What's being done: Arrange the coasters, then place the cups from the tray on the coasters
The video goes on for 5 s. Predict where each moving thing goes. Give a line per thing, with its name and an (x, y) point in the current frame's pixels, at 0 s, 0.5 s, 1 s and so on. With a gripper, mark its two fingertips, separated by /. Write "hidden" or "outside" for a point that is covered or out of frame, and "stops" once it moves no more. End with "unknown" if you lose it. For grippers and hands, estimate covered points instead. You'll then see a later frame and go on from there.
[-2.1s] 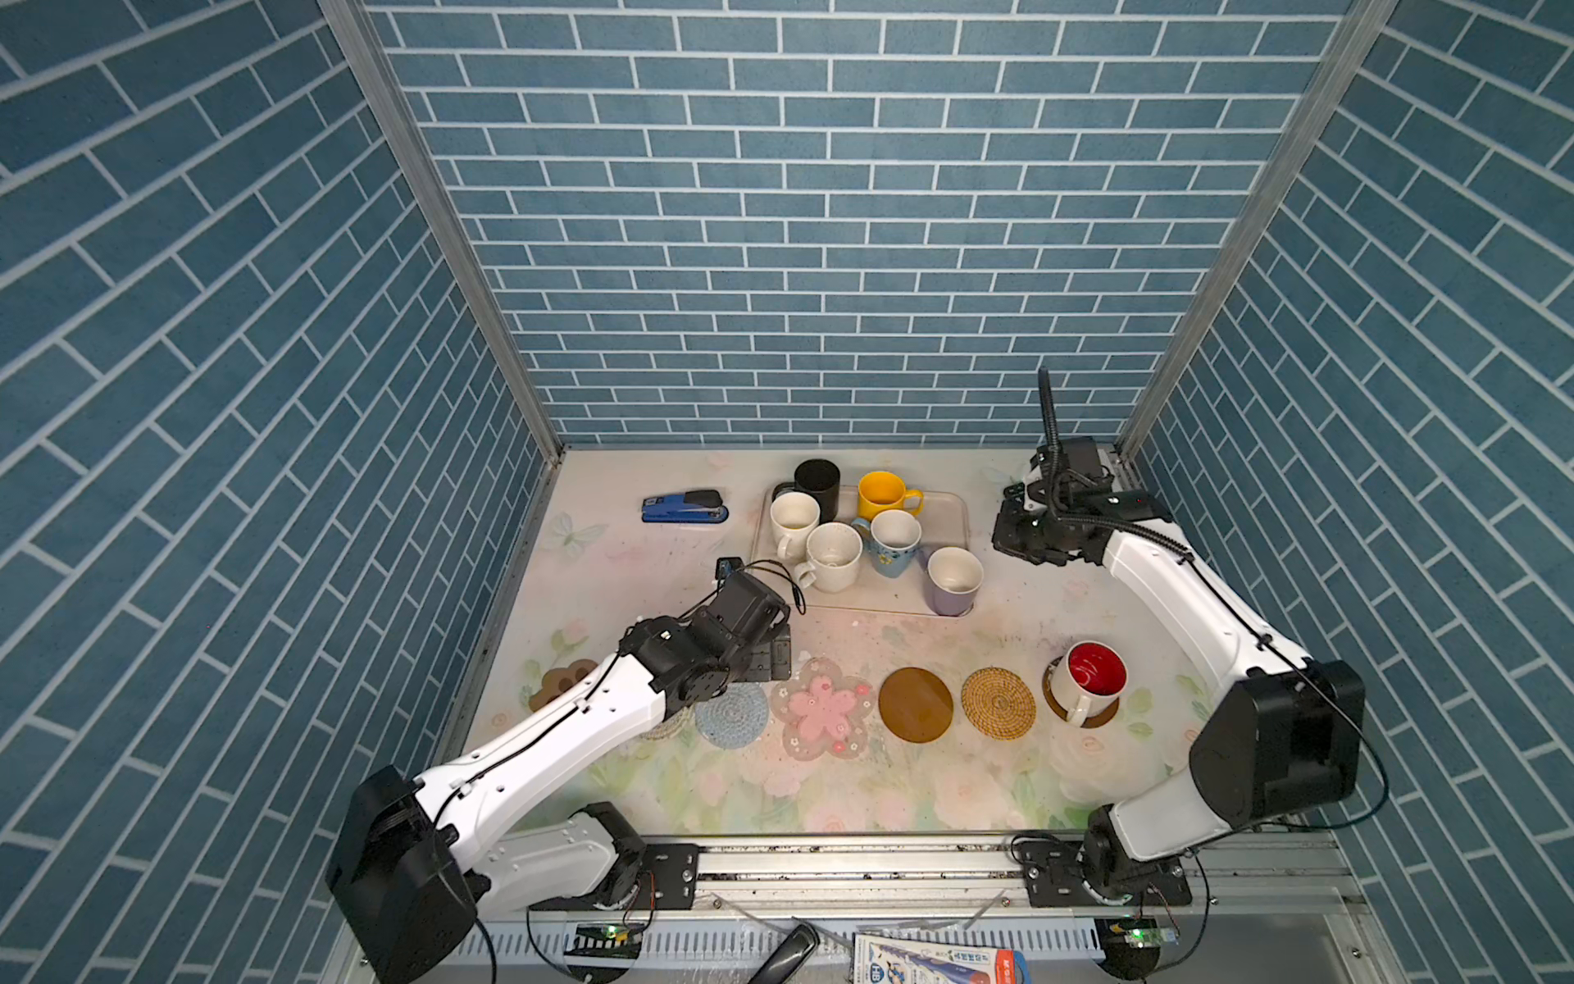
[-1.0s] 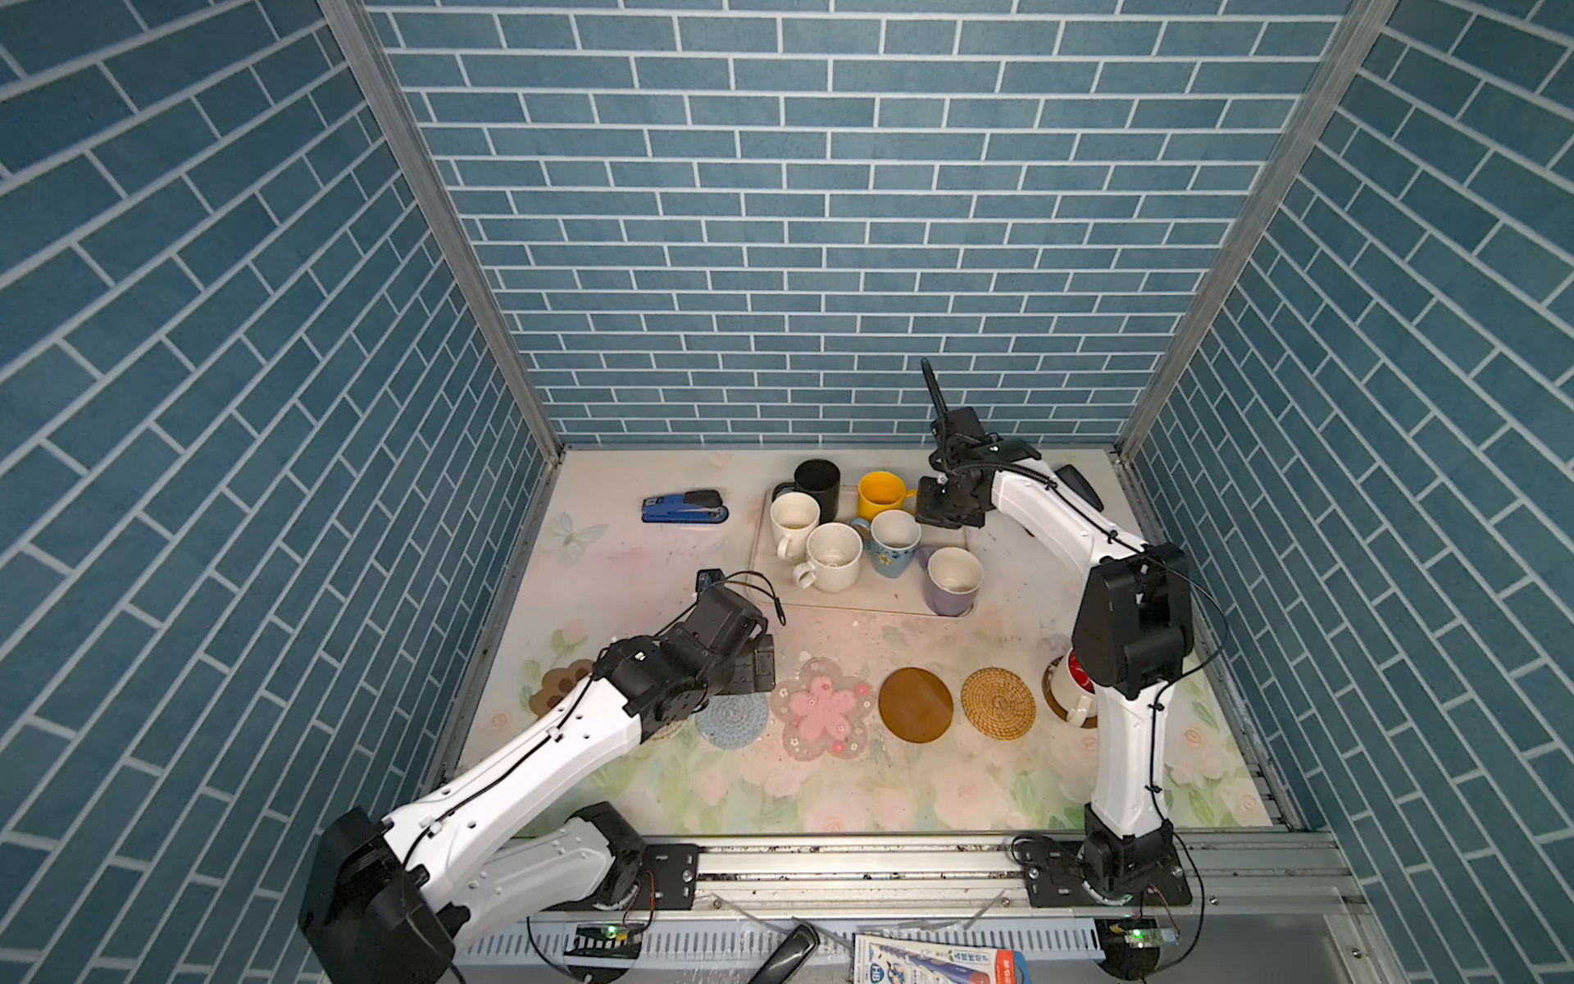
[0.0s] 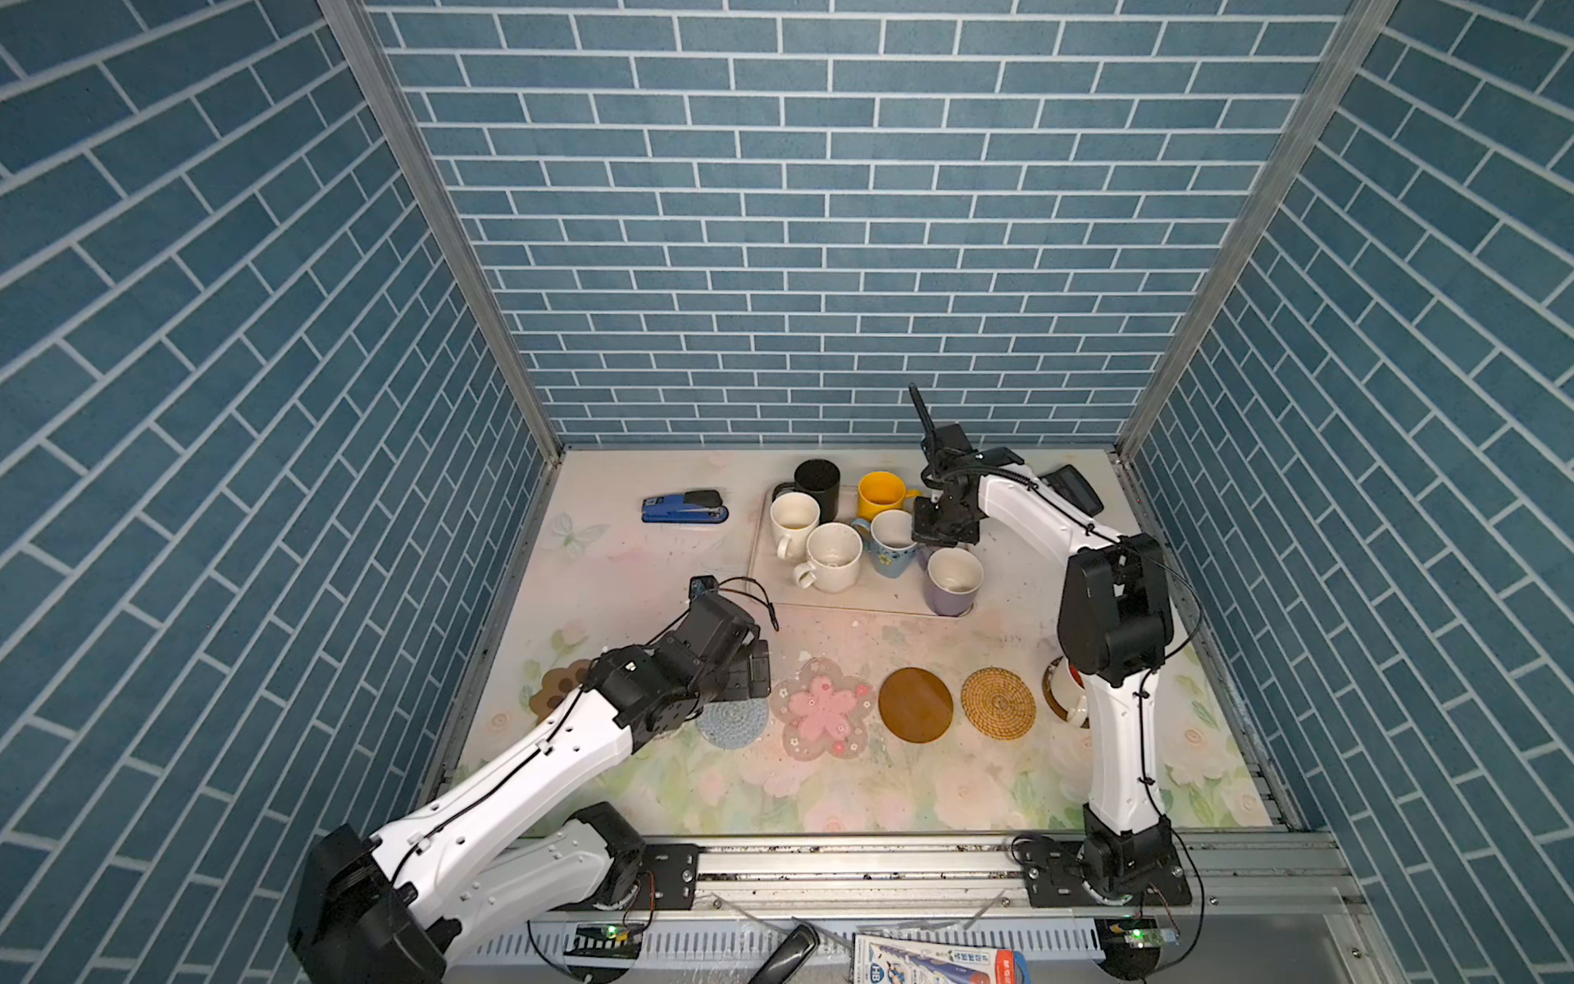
robot's left gripper: (697, 665)/(763, 661) (702, 668)/(768, 662) (704, 669)/(769, 663) (706, 664)/(771, 658) (715, 652)/(780, 648) (716, 650)/(780, 645) (713, 650)/(778, 644) (712, 650)/(776, 644) (709, 649)/(774, 642) (701, 649)/(766, 642) (702, 632)/(767, 624)
robot's right gripper: (927, 542)/(927, 542) (928, 544)/(929, 544) (926, 545)/(927, 545) (938, 521)/(938, 521) (956, 577)/(966, 579) (934, 610)/(934, 611) (937, 610)/(938, 611) (949, 618)/(949, 618) (959, 610)/(960, 610) (954, 593)/(978, 595) (942, 502)/(968, 505)

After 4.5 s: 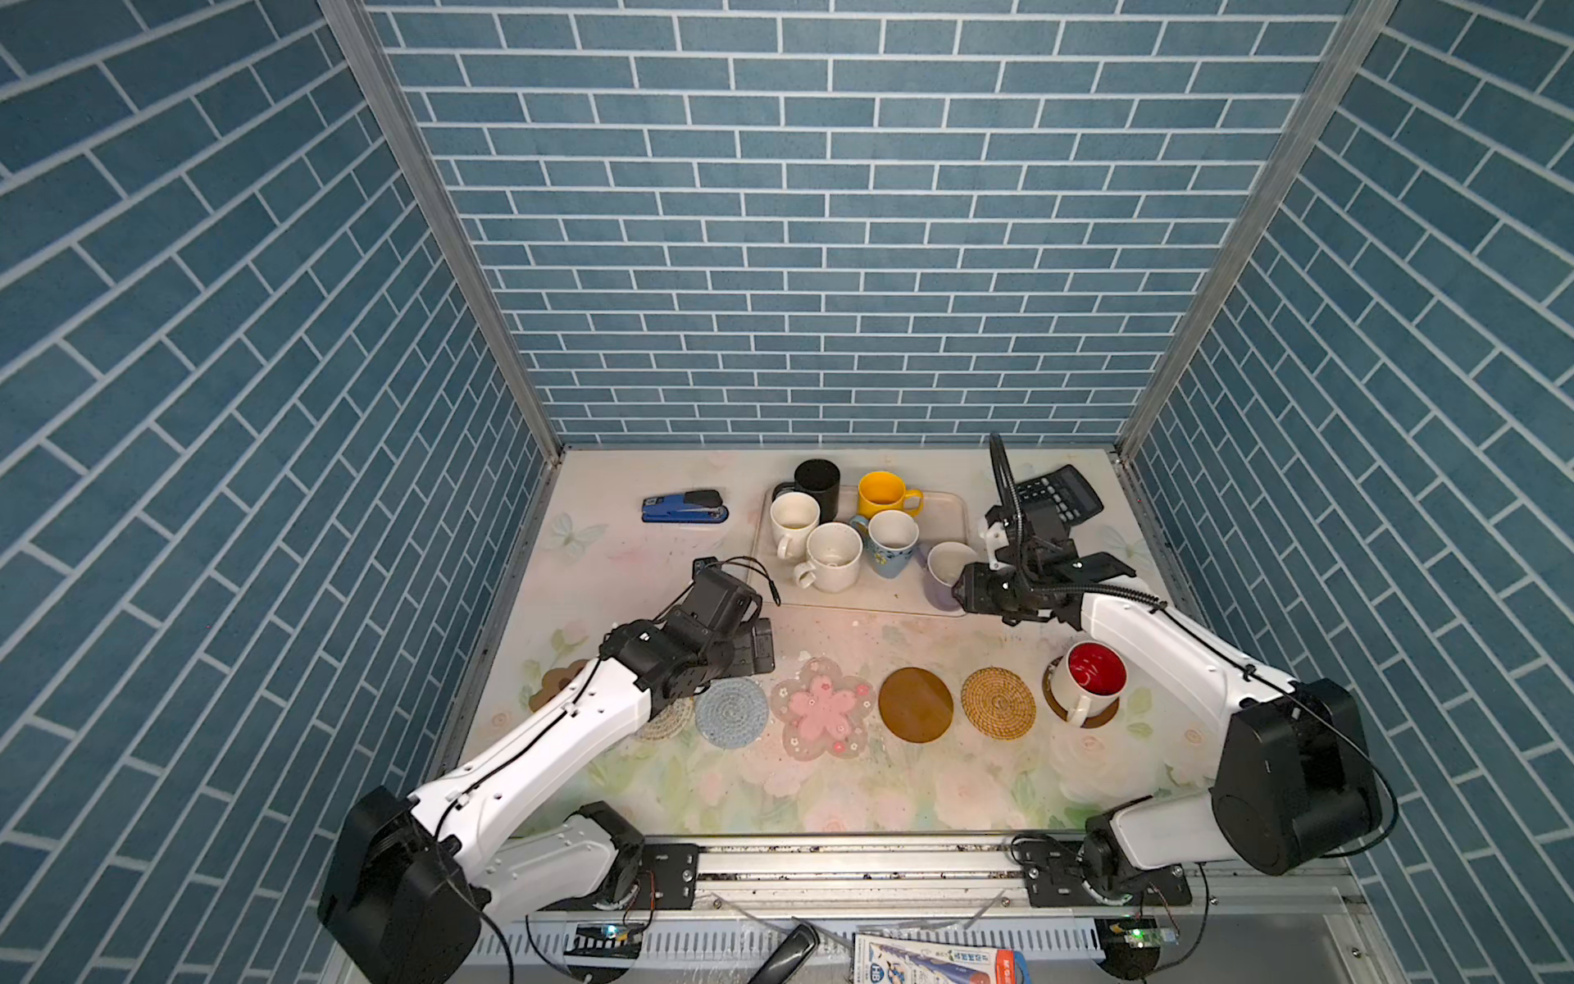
robot's left gripper: (701, 649)/(766, 642) (702, 632)/(767, 624) (680, 643)/(748, 633) (662, 657)/(732, 646) stops
robot's right gripper: (954, 593)/(978, 595) (942, 502)/(968, 505) (923, 476)/(943, 479) (910, 490)/(928, 491) (907, 511)/(925, 512) (911, 504)/(933, 504) (911, 505)/(935, 502) (906, 511)/(926, 508) (902, 518)/(920, 515) (898, 521)/(910, 519) (896, 519)/(903, 518)

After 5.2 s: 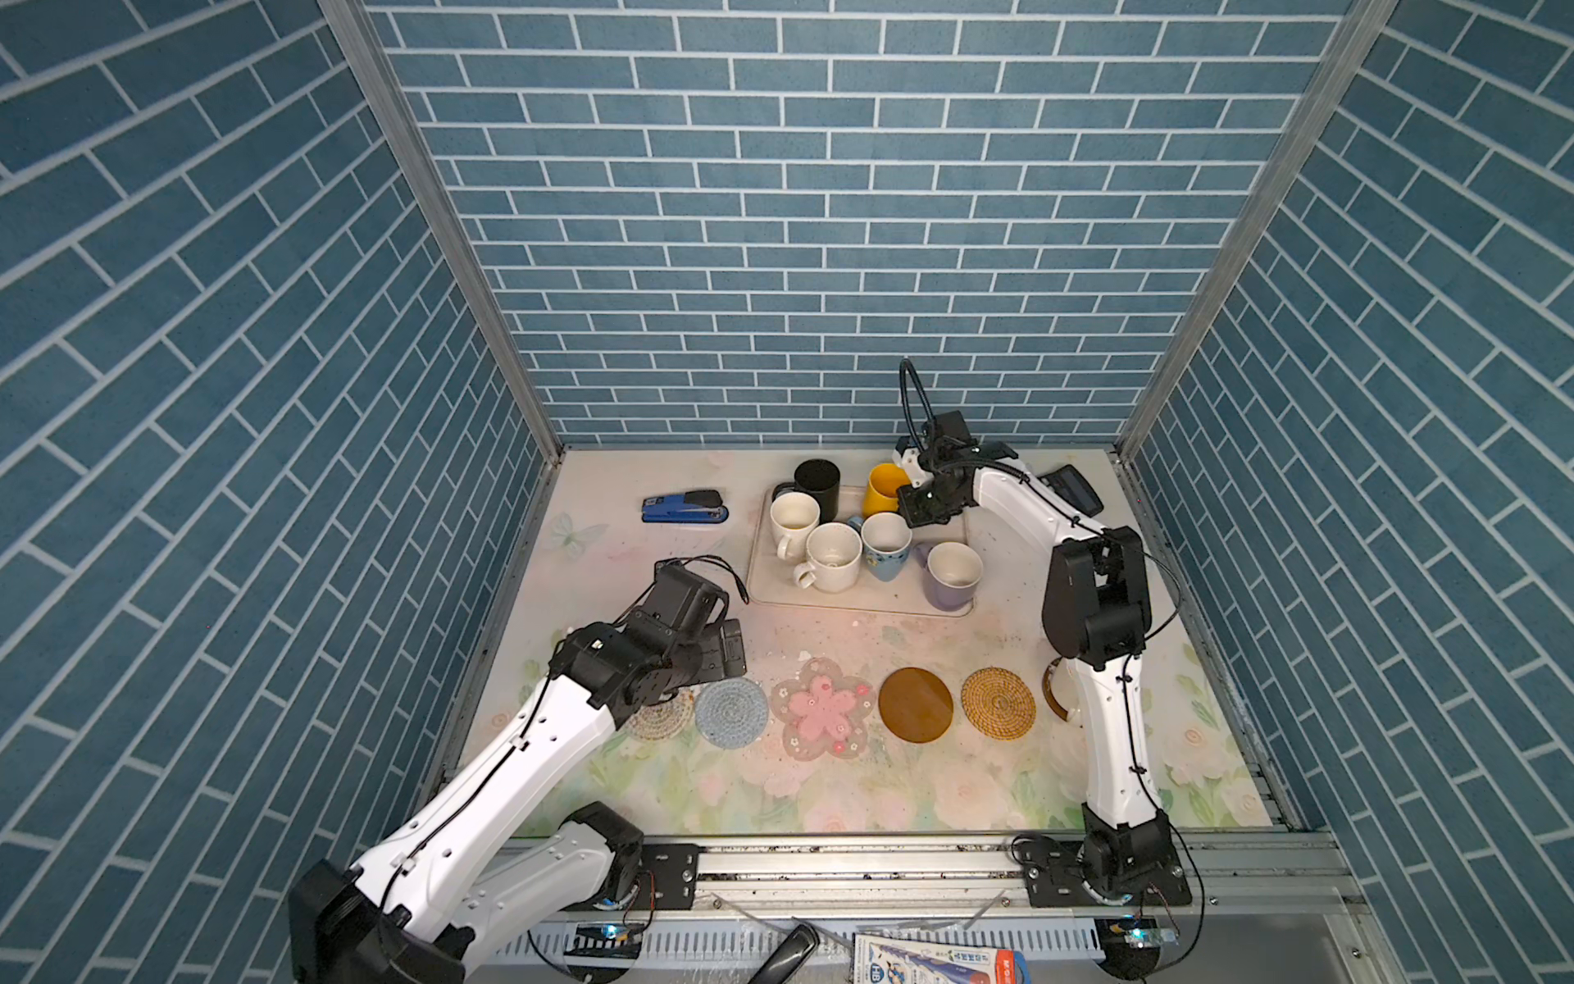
yellow mug: (888, 492) (893, 480) (910, 472) (936, 481) (965, 552) (995, 622) (1012, 671) (1006, 681) stops
robot's left gripper: (669, 658)/(737, 646) (666, 658)/(735, 645) (667, 654)/(735, 642) (696, 644)/(762, 637) (741, 642)/(807, 644) (771, 645)/(836, 649) (776, 644)/(841, 648) (779, 644)/(843, 647) (774, 649)/(838, 653) (772, 649)/(836, 653) (753, 649)/(819, 652)
robot's right gripper: (896, 519)/(903, 517) (901, 506)/(909, 504) (911, 484)/(919, 482) (948, 505)/(957, 503) (991, 598)/(1001, 597) (1023, 673)/(1034, 673) (1022, 698)/(1032, 699) (1016, 712)/(1026, 713) (1003, 714)/(1027, 716) (1003, 692)/(1034, 696) (959, 606)/(960, 606)

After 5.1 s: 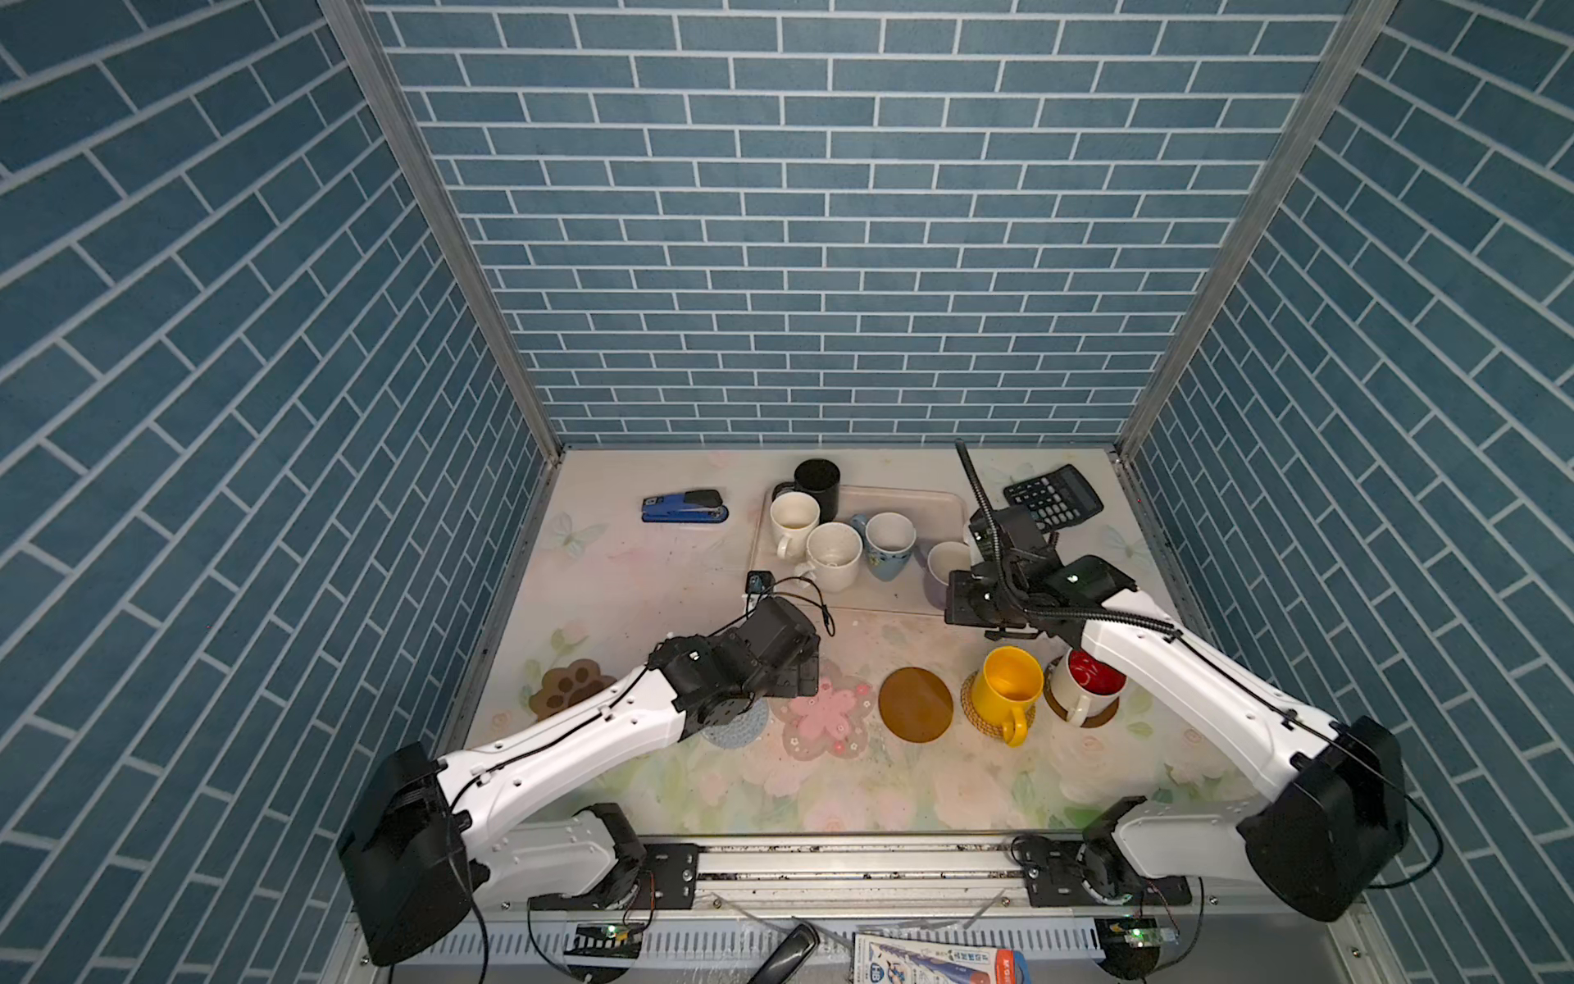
lavender mug: (952, 576) (949, 573) (947, 571) (943, 555) (940, 543) stops
robot's left gripper: (745, 655)/(811, 658) (735, 664)/(801, 667) (735, 668)/(801, 672) (740, 664)/(805, 669) (744, 648)/(810, 654) (759, 608)/(808, 611) (751, 597)/(803, 602) (782, 582)/(822, 593) (787, 567)/(821, 576) (800, 574)/(824, 581) (816, 574)/(825, 577)
robot's right gripper: (952, 602)/(953, 602) (937, 601)/(938, 601) (952, 603)/(953, 603) (956, 583)/(957, 583) (962, 564)/(962, 565) (958, 541)/(959, 541) (941, 549)/(942, 549) (948, 575)/(949, 575) (951, 587)/(959, 588) stops

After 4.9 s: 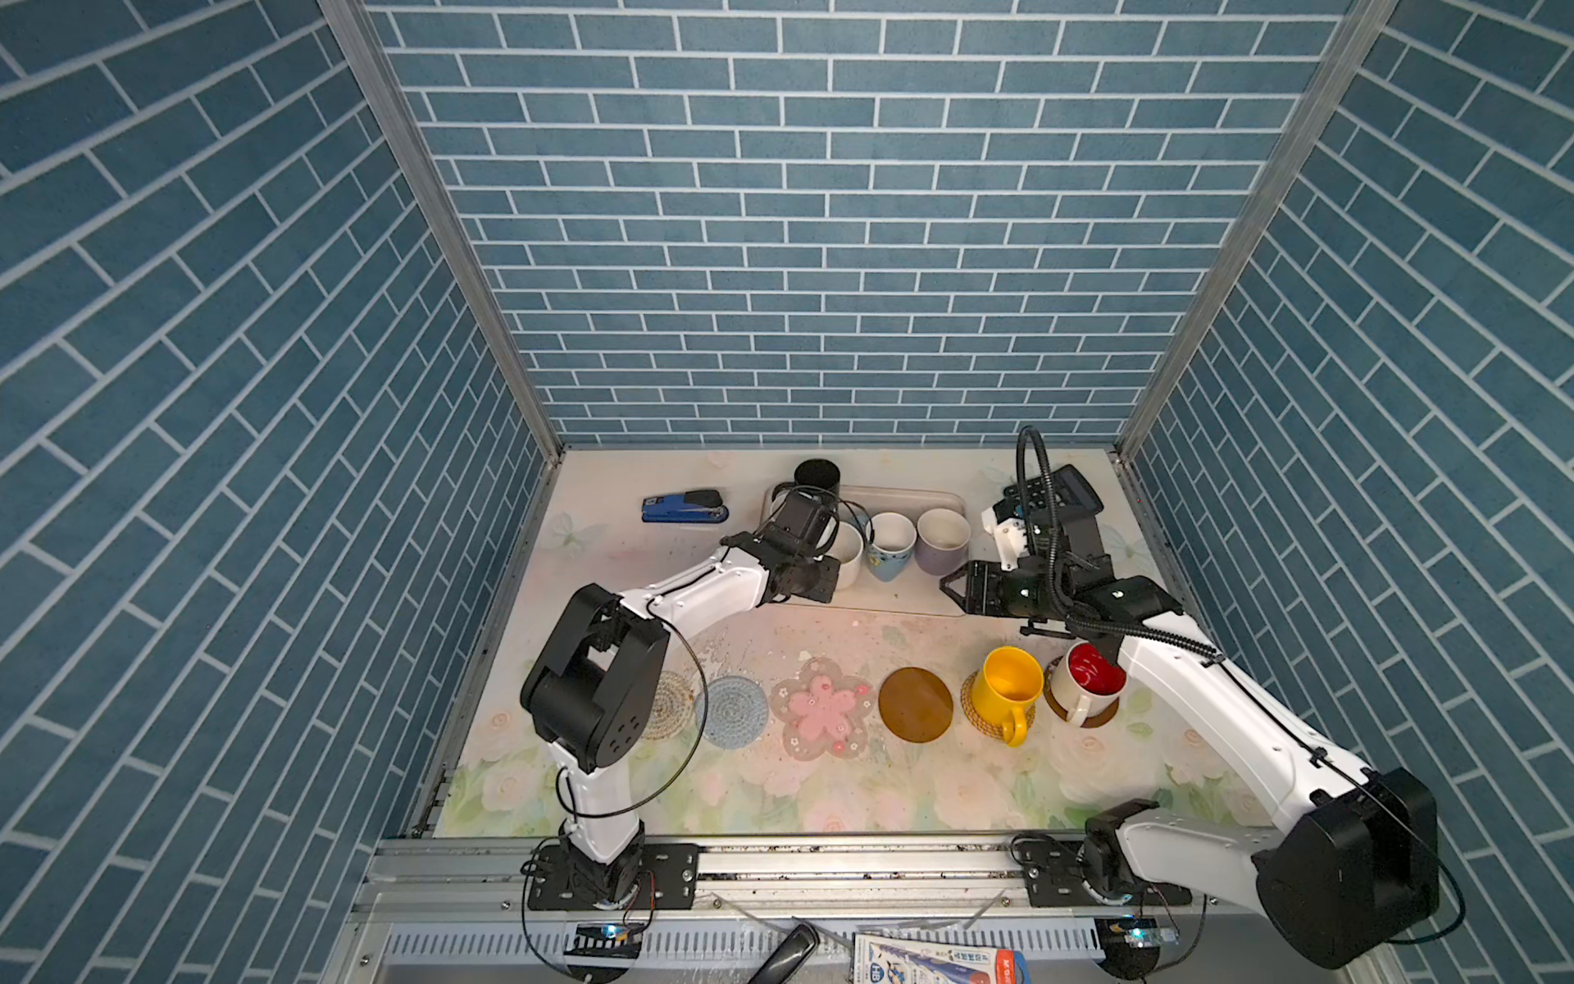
wide white mug: (831, 556) (831, 556) (829, 566) (829, 566) (833, 560) (865, 586) (895, 649) (912, 674) (927, 682) stops
robot's left gripper: (815, 574)/(826, 577) (815, 574)/(825, 577) (811, 581)/(821, 584) (811, 584)/(821, 587) (814, 577)/(825, 580) (844, 592)/(855, 597) (867, 659)/(877, 666) (889, 675)/(898, 683) (904, 685)/(913, 694) stops
robot's right gripper: (942, 584)/(968, 587) (938, 587)/(977, 591) (943, 584)/(982, 588) (939, 586)/(978, 591) (936, 589)/(976, 595) (948, 572)/(985, 582) (963, 565)/(1000, 577) stops

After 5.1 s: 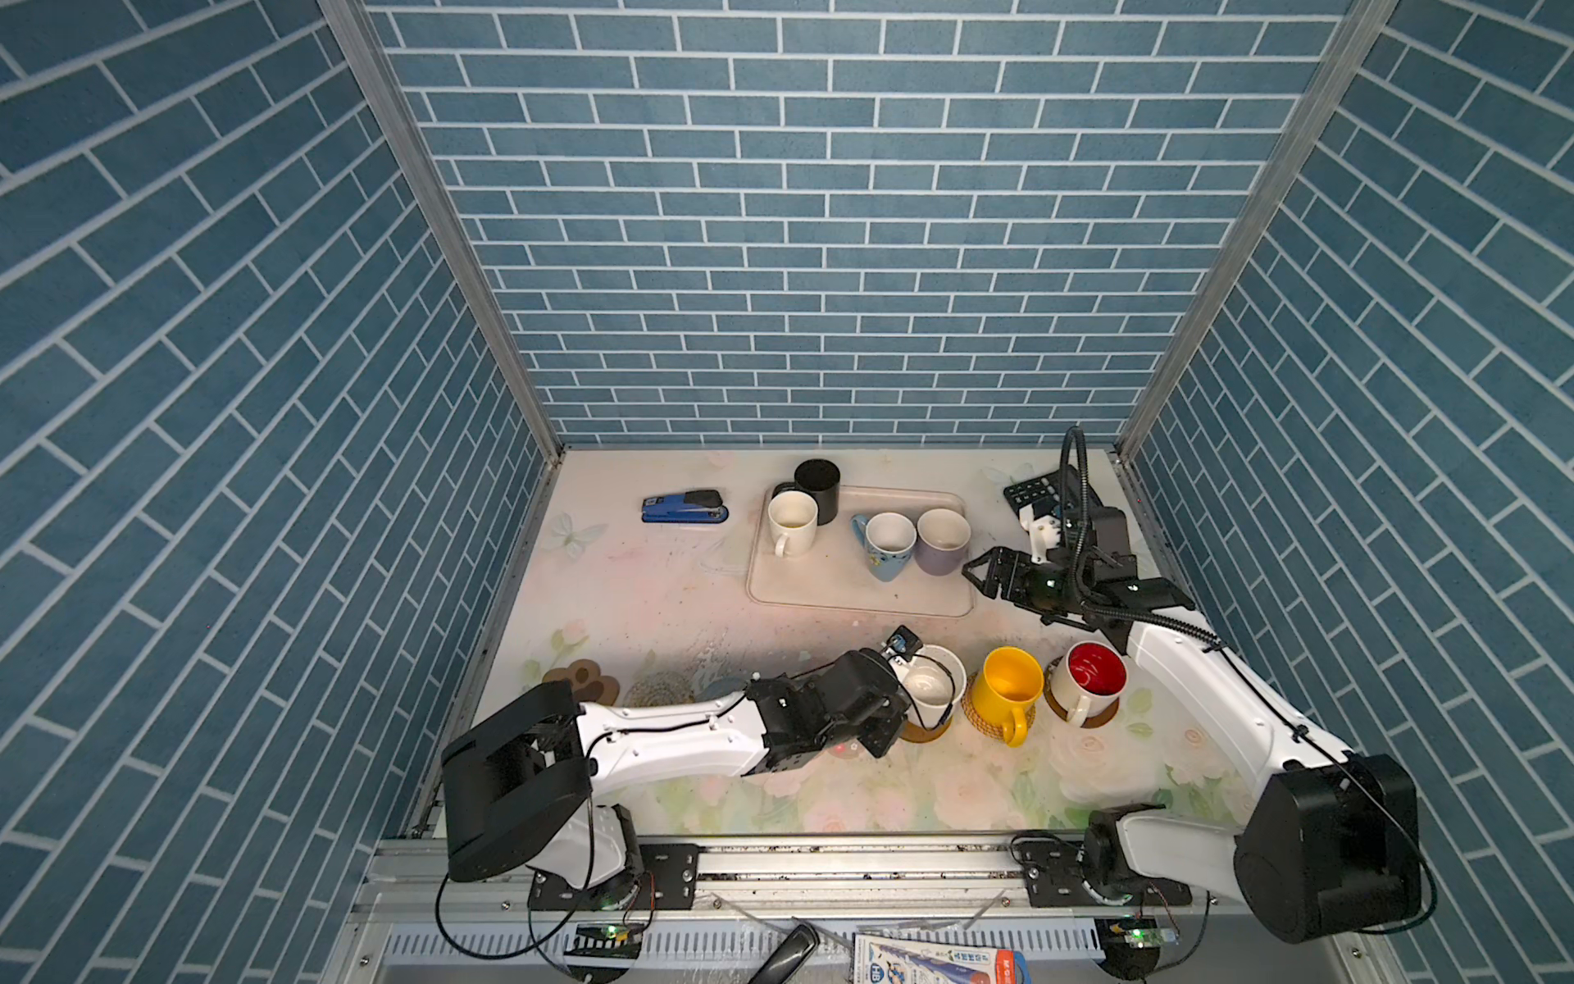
tall white mug: (792, 524) (792, 524) (792, 524) (792, 524) (792, 524) (791, 522) (790, 519) (790, 517) (784, 508) (783, 526) (786, 580)
robot's left gripper: (895, 691)/(910, 705) (863, 652)/(910, 690) (774, 577)/(840, 590) (712, 573)/(775, 568) (722, 560)/(772, 554) (744, 552)/(791, 549) (771, 540)/(799, 540) (782, 540)/(788, 541) (776, 543)/(783, 543) (776, 544)/(785, 545) (789, 596)/(798, 599)

